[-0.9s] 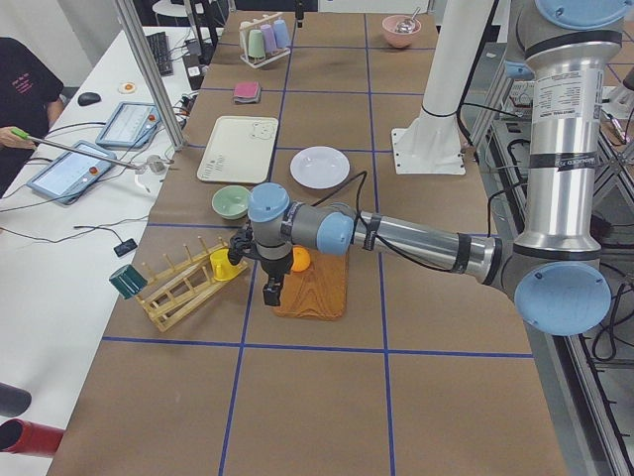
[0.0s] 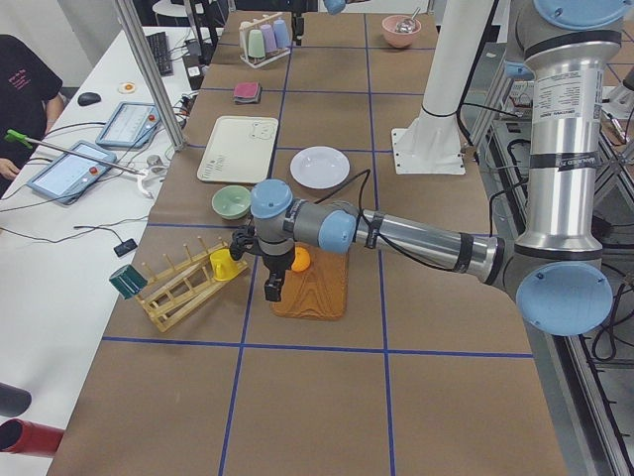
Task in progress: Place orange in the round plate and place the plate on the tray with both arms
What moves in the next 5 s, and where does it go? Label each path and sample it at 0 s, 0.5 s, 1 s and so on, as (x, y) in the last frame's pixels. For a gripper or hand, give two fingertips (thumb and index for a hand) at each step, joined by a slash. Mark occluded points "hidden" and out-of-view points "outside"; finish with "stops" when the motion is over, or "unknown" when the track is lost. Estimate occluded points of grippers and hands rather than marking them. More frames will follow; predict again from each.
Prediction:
orange: (299, 259) (299, 259) (299, 259) (299, 259) (299, 259) (299, 258) (299, 255) (298, 235) (299, 191) (314, 164) (316, 167)
left gripper: (271, 301)/(275, 294) (280, 288)/(284, 278) (289, 274)/(292, 263) (292, 270)/(294, 258) (292, 270)/(294, 258) (292, 270)/(294, 258) (293, 266)/(294, 254) (293, 248)/(294, 235) (296, 204)/(297, 192) (312, 175)/(313, 164) (315, 175)/(315, 164)
right gripper: (298, 46)/(299, 41) (309, 70)/(310, 65) (320, 95)/(321, 89) (324, 105)/(325, 99) (325, 107)/(326, 101) (326, 109)/(327, 103) (327, 110)/(328, 104) (325, 115)/(326, 109) (318, 126)/(320, 120) (319, 135)/(321, 130) (321, 140)/(323, 139)
human hand on the left: (18, 169)/(14, 178) (19, 167)/(16, 176) (20, 166)/(17, 174) (20, 166)/(18, 174) (20, 166)/(18, 174) (20, 166)/(18, 174) (20, 166)/(18, 174) (20, 166)/(18, 174) (20, 166)/(18, 174) (20, 165)/(18, 173) (26, 160)/(23, 168)

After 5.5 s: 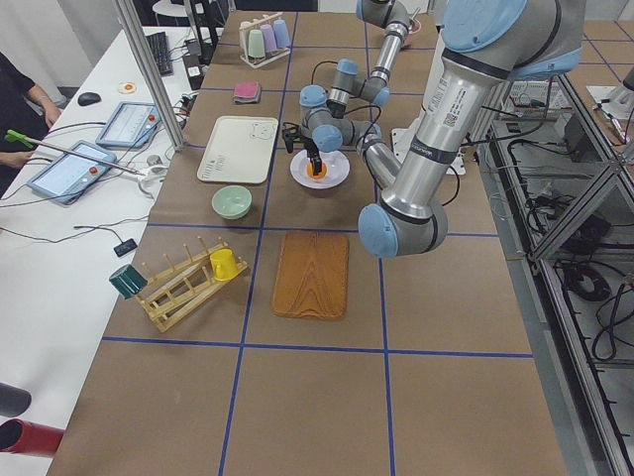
orange: (317, 170) (317, 172) (317, 174) (303, 167) (267, 145) (246, 141) (233, 145) stops
round white plate: (320, 167) (319, 168) (318, 169) (305, 161) (271, 141) (251, 137) (239, 141) stops
left gripper: (317, 176)/(317, 165) (310, 177)/(311, 167) (303, 178)/(304, 168) (294, 188)/(295, 179) (279, 211)/(283, 202) (272, 224)/(276, 215) (268, 231)/(272, 223) (266, 236)/(270, 227) (264, 239)/(268, 231) (265, 265)/(269, 256) (268, 305)/(272, 296)
right gripper: (323, 145)/(325, 149) (323, 144)/(325, 148) (324, 144)/(325, 148) (314, 137)/(315, 141) (289, 121)/(291, 125) (271, 118)/(274, 121) (258, 120)/(261, 124) (264, 108)/(266, 108) (271, 95)/(273, 91) outside outside
human hand on the left: (32, 154)/(29, 162) (29, 157)/(26, 165) (27, 161)/(23, 169) (27, 161)/(23, 169) (30, 155)/(27, 164) (31, 154)/(28, 162) (31, 155)/(28, 163) (27, 146)/(30, 155) (23, 137)/(32, 147) (20, 132)/(31, 143) (16, 131)/(27, 142)
human hand on the right: (47, 122)/(51, 128) (47, 122)/(50, 128) (47, 122)/(50, 129) (48, 122)/(50, 129) outside outside outside outside (32, 141)/(28, 150) stops

